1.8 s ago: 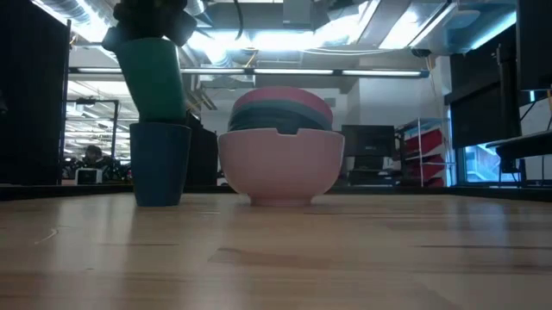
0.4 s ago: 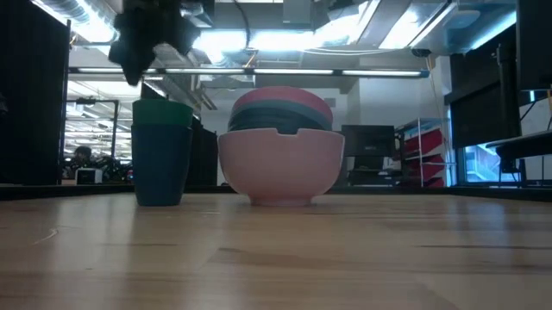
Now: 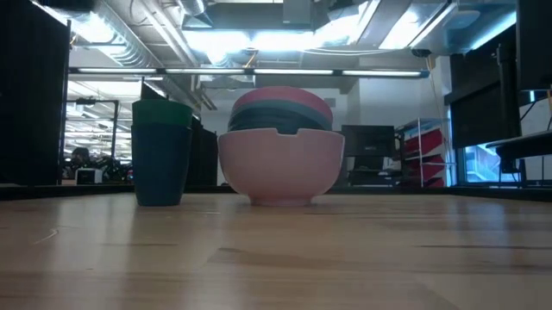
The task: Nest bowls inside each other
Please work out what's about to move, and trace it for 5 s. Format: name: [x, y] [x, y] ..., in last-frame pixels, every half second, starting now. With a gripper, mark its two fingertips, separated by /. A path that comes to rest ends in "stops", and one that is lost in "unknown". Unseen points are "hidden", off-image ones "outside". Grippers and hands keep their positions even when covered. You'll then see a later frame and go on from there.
small translucent magenta bowl: hidden hidden hidden hidden hidden hidden [7, 46] [256, 3] [260, 56] [280, 66] [276, 119]
medium pink bowl: [281, 123] [281, 123] [281, 123] [281, 123] [281, 123] [281, 123] [281, 123] [281, 123] [281, 123] [280, 134] [280, 134]
gray-blue bowl: [280, 135] [280, 135] [280, 135] [280, 135] [280, 135] [280, 135] [280, 135] [280, 135] [280, 135] [281, 150] [281, 150]
robot's left gripper: outside outside outside outside outside outside outside [214, 33]/[214, 33] [245, 67]/[245, 67] [261, 88]/[261, 88] [262, 119]/[262, 117]
robot's right gripper: outside outside outside outside outside outside outside outside/[535, 12] outside/[537, 10] outside/[538, 11] outside/[543, 15]

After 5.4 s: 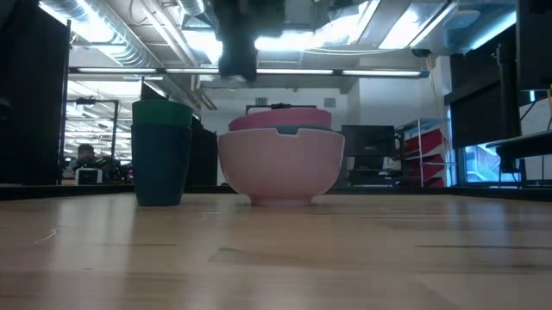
robot's left gripper: [253, 87]/[254, 83] outside outside outside outside outside outside outside outside [121, 21]/[121, 21] [129, 67]/[129, 67]
robot's right gripper: outside/[513, 17] [382, 14]/[382, 14] outside outside outside [467, 18]/[467, 18] [456, 61]/[456, 61] [448, 66]/[448, 66] stops

